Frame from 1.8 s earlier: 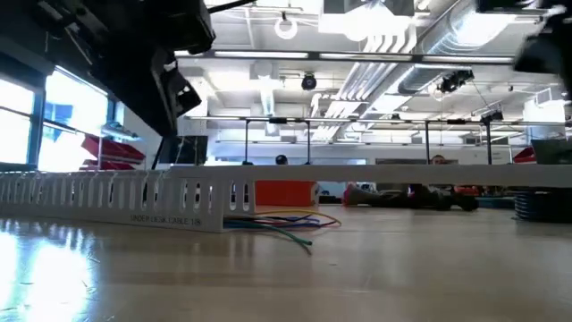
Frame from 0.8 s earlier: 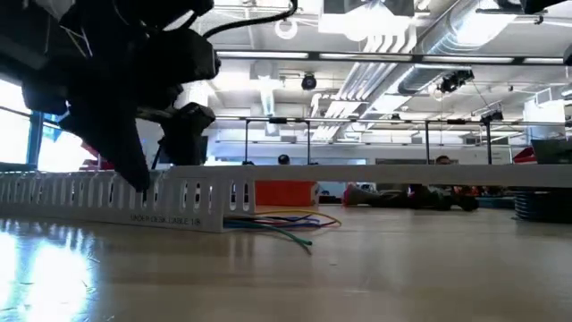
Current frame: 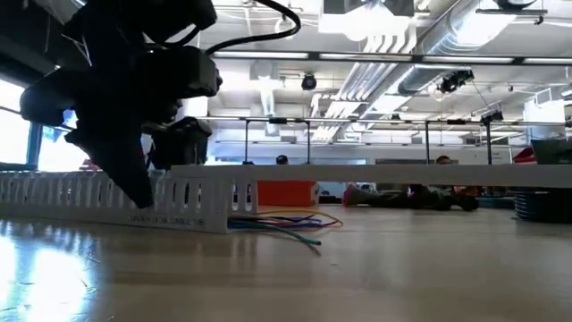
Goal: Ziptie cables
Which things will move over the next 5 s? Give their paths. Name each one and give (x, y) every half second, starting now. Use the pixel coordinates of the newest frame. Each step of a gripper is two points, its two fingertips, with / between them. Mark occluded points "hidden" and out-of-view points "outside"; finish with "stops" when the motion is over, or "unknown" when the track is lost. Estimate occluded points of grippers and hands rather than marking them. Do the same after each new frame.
grey slotted cable duct: (119, 199) (130, 195) (131, 195) (132, 196) (132, 196) (133, 196) (133, 196) (132, 191) (130, 178) (129, 178) (130, 186)
long grey duct cover: (382, 174) (390, 165) (391, 170) (392, 174) (393, 178) (393, 178) (386, 178) (379, 174) (377, 167) (375, 167) (372, 172)
bundle of coloured wires: (186, 216) (201, 212) (201, 211) (201, 211) (201, 210) (203, 211) (204, 211) (202, 206) (196, 194) (194, 194) (194, 200)
left gripper: (146, 208)/(172, 197) (168, 203)/(181, 193) (167, 198)/(186, 189) (165, 192)/(190, 184) (166, 191)/(193, 183) (172, 206)/(187, 195) (172, 212)/(183, 200) (167, 206)/(180, 195) (161, 191)/(178, 183) (152, 191)/(170, 183) (140, 199)/(159, 190)

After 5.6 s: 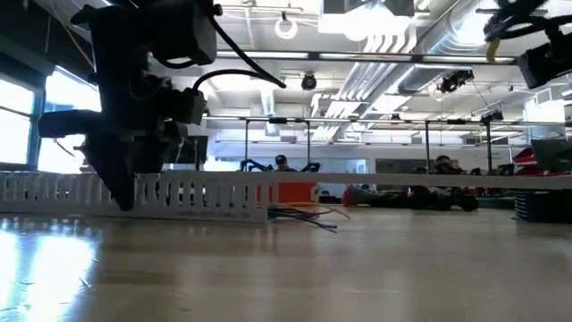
long grey duct cover: (369, 179) (364, 179) (359, 178) (355, 178) (354, 178) (360, 177) (360, 177) (326, 177) (304, 176) stops
bundle of coloured wires: (195, 208) (199, 209) (203, 209) (206, 209) (207, 209) (212, 210) (212, 210) (197, 209) (188, 208) stops
left gripper: (126, 210)/(146, 199) (128, 202)/(153, 193) (131, 194)/(160, 186) (120, 196)/(154, 187) (101, 207)/(138, 196) (131, 202)/(161, 191) (147, 196)/(176, 185) (161, 176)/(191, 172) (128, 171)/(162, 170) (61, 182)/(101, 178) (83, 197)/(120, 188)
right gripper: outside outside outside (570, 195)/(562, 191) (570, 195)/(565, 191) outside outside (527, 190)/(520, 187) stops

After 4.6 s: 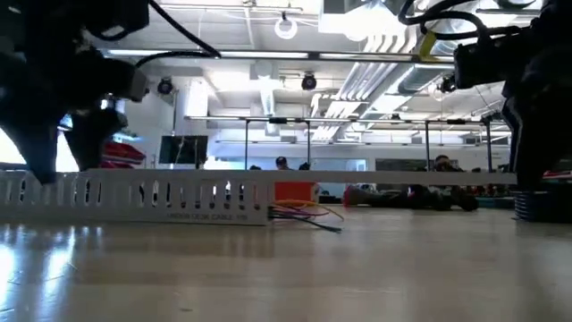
grey slotted cable duct: (126, 197) (126, 197) (127, 197) (146, 195) (160, 198) (161, 186) (159, 198) stops
long grey duct cover: (304, 176) (304, 176) (304, 176) (332, 177) (321, 178) (307, 167) (308, 177) stops
bundle of coloured wires: (188, 208) (188, 208) (189, 208) (216, 208) (240, 209) (242, 199) (240, 209) stops
left gripper: (47, 184)/(89, 180) (92, 200)/(128, 191) (58, 208)/(94, 198) (91, 202)/(113, 192) (113, 205)/(128, 195) (107, 190)/(128, 182) (133, 128)/(148, 130) (117, 113)/(126, 116) (104, 132)/(113, 135) (111, 133)/(118, 134) (118, 131)/(125, 131)
right gripper: (526, 191)/(519, 188) (525, 191)/(517, 188) (525, 191)/(517, 188) outside (540, 214)/(531, 207) (515, 196)/(508, 192) (528, 200)/(521, 196) (554, 196)/(548, 192) (564, 175)/(558, 172) (546, 157)/(540, 154) (531, 142)/(524, 139)

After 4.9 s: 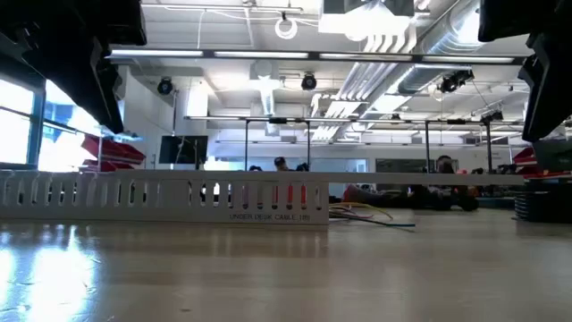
grey slotted cable duct: (159, 198) (159, 198) (159, 196) (155, 194) (155, 197) (168, 198) (163, 198) (158, 198) (157, 198) (171, 198) (180, 198)
long grey duct cover: (310, 177) (310, 177) (316, 176) (316, 175) (319, 177) (333, 177) (323, 177) (313, 177) (309, 177) (327, 177) (322, 177)
bundle of coloured wires: (240, 209) (240, 209) (240, 208) (234, 207) (233, 208) (254, 209) (247, 210) (241, 210) (240, 210) (263, 210) (278, 211)
left gripper: (116, 133)/(122, 132) (124, 120)/(139, 126) (105, 154)/(137, 156) (97, 183)/(130, 179) (97, 199)/(127, 191) (105, 201)/(126, 191) (93, 200)/(121, 190) (82, 198)/(116, 189) (75, 199)/(111, 190) (87, 210)/(106, 199) (105, 211)/(125, 199)
right gripper: (532, 142)/(525, 140) (526, 141)/(520, 138) (517, 140)/(510, 137) (512, 140)/(505, 137) (511, 139)/(504, 136) (570, 194)/(564, 190) (554, 198)/(547, 193) (538, 202)/(530, 197) (530, 206)/(522, 200) (559, 211)/(550, 205) (534, 212)/(523, 206)

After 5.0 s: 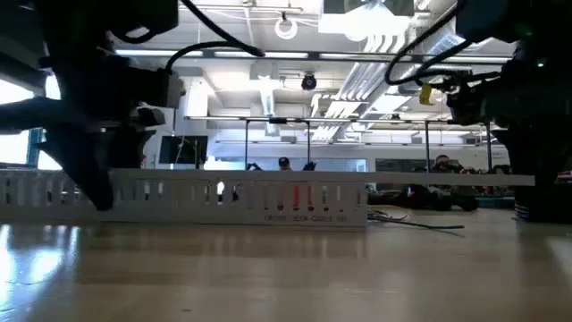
grey slotted cable duct: (180, 198) (178, 198) (177, 198) (187, 198) (195, 196) (193, 187) (180, 192) (174, 198) (175, 198) stops
long grey duct cover: (322, 177) (319, 176) (317, 176) (318, 175) (316, 174) (311, 171) (291, 173) (286, 176) (290, 176) (284, 176) (271, 175)
bundle of coloured wires: (278, 211) (275, 211) (273, 211) (291, 211) (302, 209) (296, 204) (277, 207) (268, 210) (270, 210) stops
left gripper: (105, 211)/(125, 199) (93, 188)/(130, 182) (71, 205)/(110, 195) (76, 211)/(109, 199) (89, 206)/(115, 195) (94, 192)/(117, 184) (63, 169)/(99, 166) (38, 180)/(82, 167) (48, 189)/(89, 173) (56, 182)/(99, 173) (44, 206)/(93, 195)
right gripper: (534, 212)/(523, 206) (534, 210)/(523, 204) (545, 211)/(535, 205) (542, 209)/(532, 203) (535, 207)/(525, 201) (530, 205)/(520, 200) (524, 203)/(515, 198) (517, 199)/(508, 196) stops

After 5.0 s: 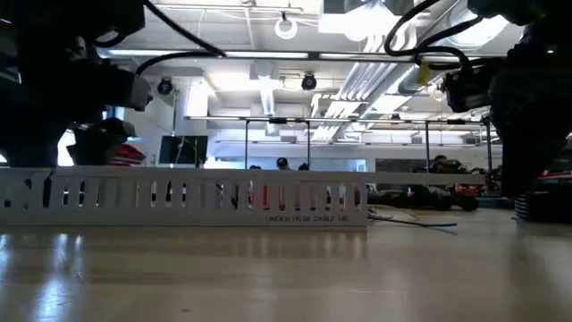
long grey duct cover: (271, 175) (272, 175) (275, 175) (276, 175) stops
left gripper: (44, 207)/(93, 196) (49, 206)/(96, 194) (56, 204)/(100, 192) (56, 204)/(100, 192) (57, 204)/(100, 192) (57, 204)/(100, 192) (58, 204)/(101, 192) (61, 202)/(102, 192) (62, 202)/(102, 191) stops
right gripper: (514, 199)/(505, 195) (514, 199)/(505, 195) (515, 199)/(506, 195) (515, 199)/(506, 195) (515, 199)/(506, 195) (515, 199)/(506, 195) (515, 199)/(506, 195) (515, 199)/(506, 195) (515, 199)/(506, 195) (507, 198)/(497, 194) (498, 196)/(488, 192)

